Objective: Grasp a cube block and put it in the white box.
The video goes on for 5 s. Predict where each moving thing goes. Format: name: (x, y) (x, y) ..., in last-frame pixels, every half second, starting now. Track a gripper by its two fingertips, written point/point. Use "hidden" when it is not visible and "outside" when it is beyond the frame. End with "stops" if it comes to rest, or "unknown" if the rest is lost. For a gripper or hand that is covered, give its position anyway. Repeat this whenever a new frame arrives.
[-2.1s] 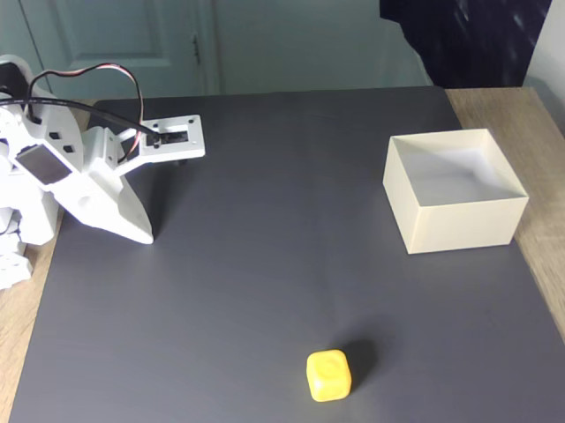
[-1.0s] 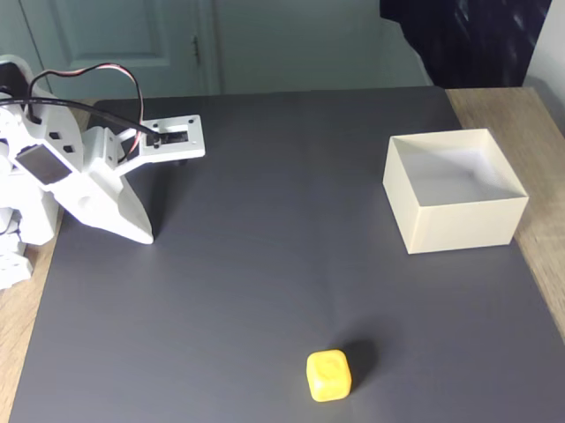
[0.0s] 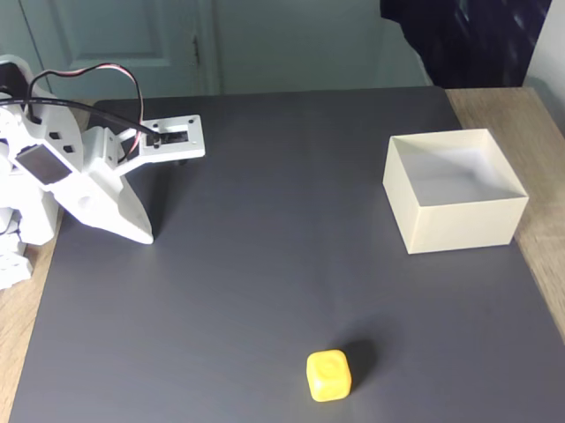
white robot gripper: (150, 241)/(151, 234) (150, 241)/(151, 234) (150, 241)/(151, 234) (150, 241)/(151, 234) (152, 241)/(153, 233) (176, 234)/(177, 224) (213, 221)/(216, 210) (256, 262)/(263, 247) (295, 324)/(312, 302) (300, 355)/(337, 314) (299, 380)/(343, 335)

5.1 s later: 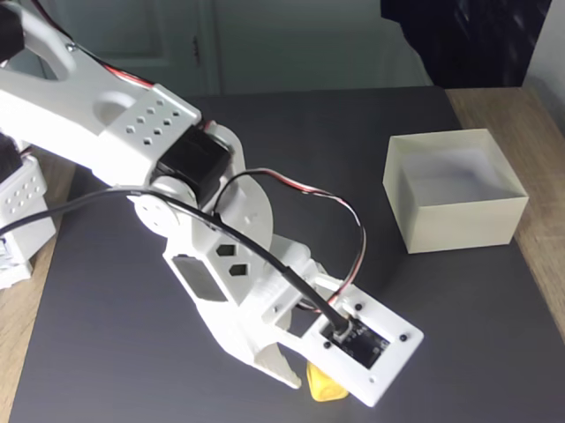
yellow cube: (328, 375) (328, 375) (328, 375) (337, 374) (344, 374) (346, 374) (347, 373) (369, 329) (419, 229) (468, 128) (491, 82)
white robot gripper: (298, 385)/(344, 339) (306, 393)/(348, 351) (306, 390)/(341, 358) (319, 388)/(353, 351) (327, 388)/(362, 351) (326, 391)/(360, 359) (326, 391)/(359, 359) (352, 348)/(379, 316) (408, 251)/(423, 219) (464, 154)/(466, 123) (490, 109)/(486, 79)

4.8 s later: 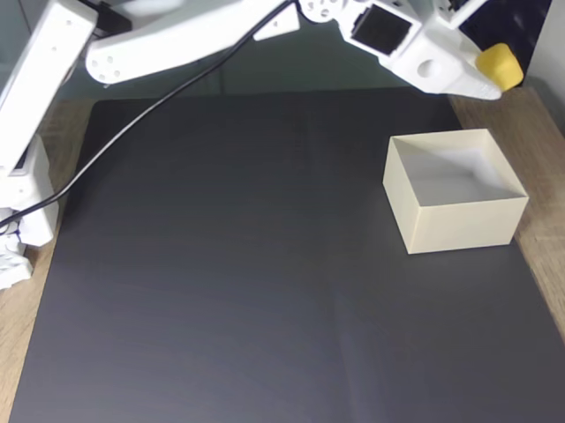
yellow cube: (498, 68) (486, 93) (467, 137) (441, 195) stops
white robot gripper: (498, 95)/(493, 65) (484, 120)/(481, 88) (486, 130)/(480, 92) (473, 125)/(464, 86) (432, 94)/(425, 71) (387, 23)/(380, 9) outside outside (249, 103)/(247, 96) (231, 140)/(229, 133) (217, 177)/(216, 170)

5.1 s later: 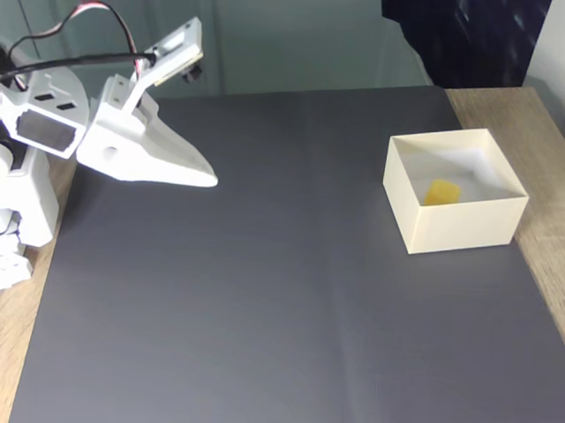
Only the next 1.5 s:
white robot gripper: (215, 183)/(214, 176) (182, 231)/(181, 224) (152, 247)/(153, 240) (151, 247)/(152, 240)

